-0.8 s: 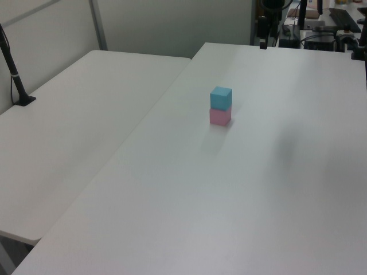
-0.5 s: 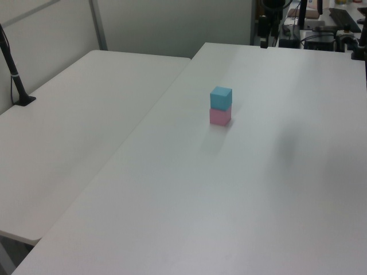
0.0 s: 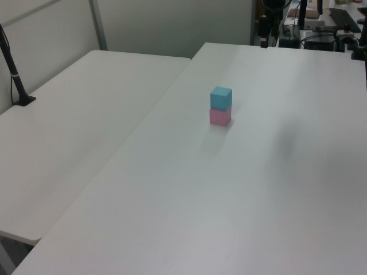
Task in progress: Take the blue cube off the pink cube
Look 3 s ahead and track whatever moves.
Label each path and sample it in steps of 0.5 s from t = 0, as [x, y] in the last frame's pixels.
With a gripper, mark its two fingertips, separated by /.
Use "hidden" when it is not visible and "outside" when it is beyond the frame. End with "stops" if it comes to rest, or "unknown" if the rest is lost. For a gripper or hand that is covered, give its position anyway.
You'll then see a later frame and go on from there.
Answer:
blue cube: [221, 99] [221, 99] [221, 99] [219, 98] [220, 83] [237, 85] [239, 89]
gripper: [274, 38]/[264, 48] [251, 56]/[241, 66] [231, 87]/[222, 98] [224, 102]/[218, 109] [225, 85]/[219, 92] [243, 85]/[237, 92] [244, 81]/[235, 93]

